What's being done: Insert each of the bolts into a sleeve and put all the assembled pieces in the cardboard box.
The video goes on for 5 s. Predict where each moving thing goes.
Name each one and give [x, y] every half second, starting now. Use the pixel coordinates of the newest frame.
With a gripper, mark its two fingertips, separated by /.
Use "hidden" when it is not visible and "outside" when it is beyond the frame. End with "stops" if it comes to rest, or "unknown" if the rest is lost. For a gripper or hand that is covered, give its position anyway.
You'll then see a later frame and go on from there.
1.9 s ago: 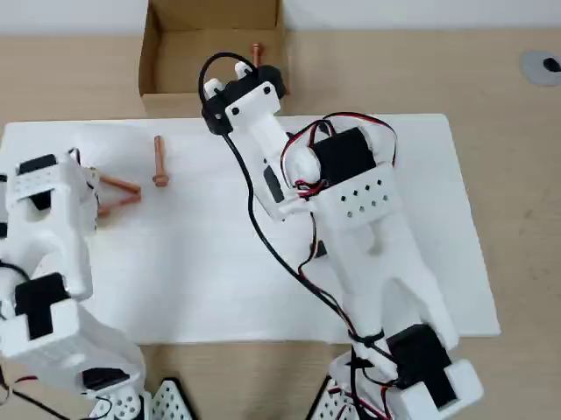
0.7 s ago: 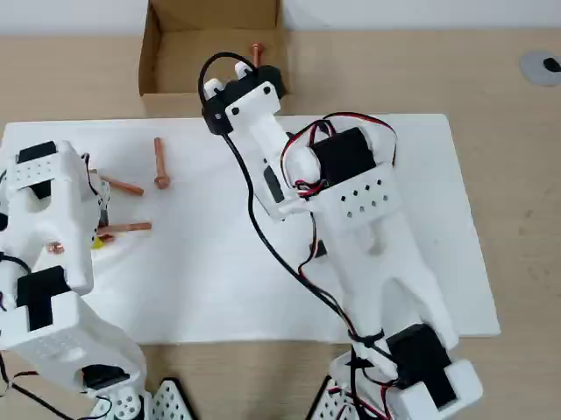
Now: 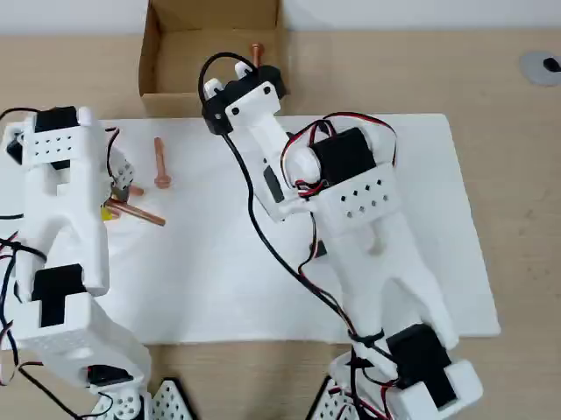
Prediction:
copper bolt: [134, 212] [121, 206] [124, 231] [128, 256] [130, 265] [131, 264] [131, 264] [137, 264] [134, 261] [115, 227] [96, 213]
left gripper: [114, 198]/[105, 215] [104, 185]/[96, 198] [107, 206]/[111, 212] [109, 228]/[126, 225] [120, 238]/[123, 240] [129, 239]/[111, 251] [127, 238]/[108, 254] [131, 239]/[113, 257] [130, 237]/[114, 252] [99, 194]/[110, 189] [83, 210]/[102, 200]
right gripper: [272, 178]/[302, 157] [276, 173]/[307, 153] [280, 171]/[311, 152] [284, 169]/[316, 150] [286, 169]/[317, 150] [286, 170]/[317, 152] [286, 170]/[317, 152] [286, 171]/[317, 152] [286, 171]/[317, 152] [294, 171]/[324, 154] [291, 186]/[317, 165]

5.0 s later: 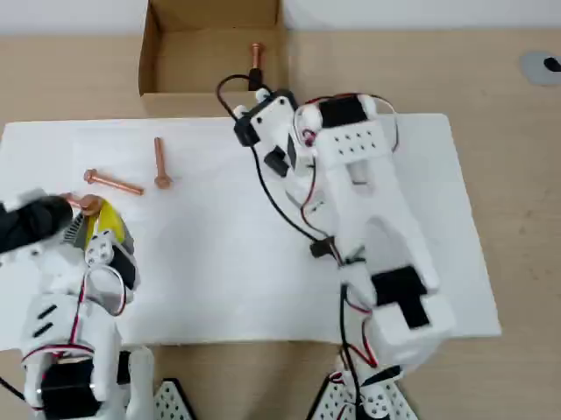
copper bolt: [96, 213] [100, 212] [100, 212] [102, 213] [103, 214] [103, 214] [103, 214] [103, 214] [103, 214] [104, 211] [112, 194]
black sleeve: [277, 164] hidden [280, 166] hidden hidden hidden hidden hidden hidden hidden [311, 106]
left gripper: [83, 210]/[102, 200] [87, 210]/[107, 199] [87, 210]/[107, 199] [89, 212]/[109, 201] [90, 213]/[110, 202] [90, 213]/[110, 202] [90, 213]/[110, 202] [90, 213]/[110, 202] [90, 213]/[110, 202] [91, 209]/[110, 199] [99, 191]/[119, 180]
right gripper: [291, 186]/[317, 165] [279, 174]/[303, 152] [273, 168]/[298, 150] [269, 172]/[293, 154] [269, 174]/[290, 157] [272, 172]/[289, 159] [274, 171]/[290, 160] [276, 168]/[290, 157] [269, 142]/[284, 132] [268, 86]/[285, 76] [301, 112]/[322, 101]

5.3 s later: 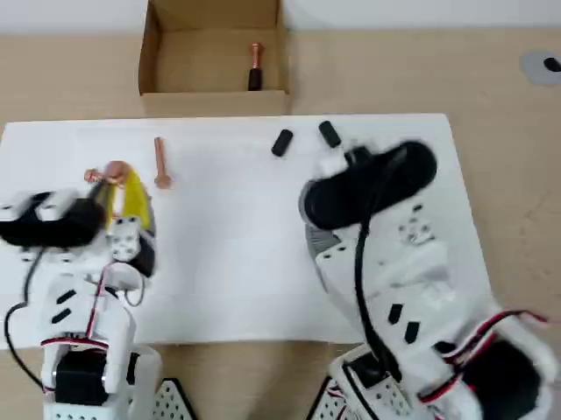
copper bolt: [122, 183] [146, 182] [148, 175] [178, 187] [188, 212] [176, 234] [189, 220] [201, 216] [202, 216] stops
black sleeve: [359, 160] [269, 186] [217, 226] [208, 234] [209, 234] [207, 236] [210, 233] stops
left gripper: [107, 178]/[129, 168] [130, 172]/[154, 171] [130, 164]/[159, 163] [158, 176]/[185, 174] [166, 200]/[194, 201] [151, 223]/[182, 223] [166, 208]/[196, 208] [181, 200]/[208, 204] [177, 198]/[210, 205] [170, 196]/[209, 206] [165, 201]/[213, 213]
right gripper: [346, 164]/[370, 157] [260, 195]/[281, 183] [208, 235]/[227, 217] [200, 244]/[217, 224] [200, 245]/[217, 224] [198, 246]/[217, 226] [201, 242]/[215, 221] stops

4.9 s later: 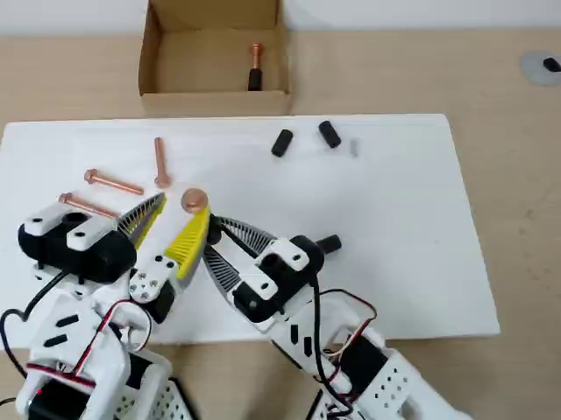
copper bolt: [202, 214] [209, 228] [251, 188] [278, 105] hidden hidden hidden hidden hidden hidden hidden
black sleeve: [212, 231] [210, 234] [252, 195] [278, 115] hidden hidden hidden hidden hidden hidden hidden
left gripper: [164, 194]/[208, 207] [167, 219]/[219, 233] [125, 227]/[168, 226] [112, 229]/[153, 230] [102, 224]/[140, 224] [92, 219]/[127, 218] [82, 214]/[115, 213] [82, 217]/[114, 217] [77, 224]/[106, 226] stops
right gripper: [204, 242]/[217, 218] [203, 241]/[219, 218] [241, 195]/[264, 182] [264, 115]/[288, 108] [258, 99]/[280, 92] [252, 83]/[271, 77] [245, 66]/[262, 62] [256, 75]/[273, 71] [258, 78]/[274, 74] [258, 79]/[275, 74] [253, 80]/[280, 73]

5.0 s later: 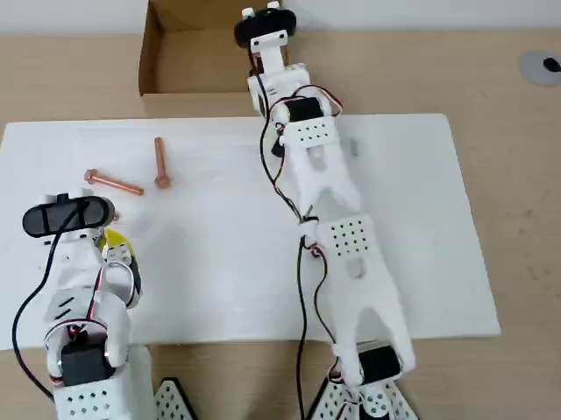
assembled copper bolt and black sleeve: [256, 66] [248, 66] stops
left gripper: [76, 226]/[104, 228] [76, 226]/[109, 227] [76, 227]/[112, 226] [73, 225]/[106, 216] [68, 201]/[91, 181] [67, 205]/[87, 177] stops
right gripper: [253, 80]/[280, 73] [252, 79]/[280, 71] [254, 77]/[283, 69] [271, 76]/[302, 69] [299, 99]/[331, 90] [310, 138]/[340, 123] [313, 142]/[342, 123] [315, 135]/[343, 116] [316, 137]/[343, 119] [317, 139]/[343, 122] [318, 141]/[342, 125]

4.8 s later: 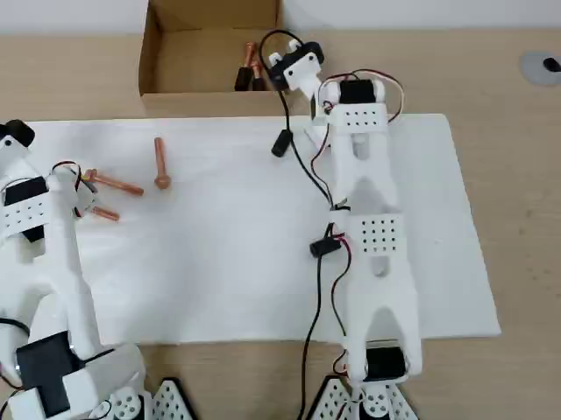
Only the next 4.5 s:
black sleeve: hidden hidden hidden hidden hidden hidden [269, 44] [252, 100] [262, 153] [261, 154]
left gripper: [66, 205]/[86, 176] [66, 205]/[86, 176] [66, 205]/[86, 176] [67, 207]/[87, 178] [67, 207]/[87, 178] [67, 207]/[86, 179] [67, 207]/[86, 180] [66, 208]/[82, 182] [61, 211]/[68, 195] [68, 194]/[66, 228]
right gripper: [318, 141]/[344, 124] [319, 141]/[340, 127] [321, 141]/[338, 130] [321, 139]/[337, 129] [316, 139]/[332, 129] [294, 106]/[311, 95] [261, 50]/[280, 39] [243, 108]/[263, 94] [253, 160]/[272, 146] [252, 162]/[272, 148]

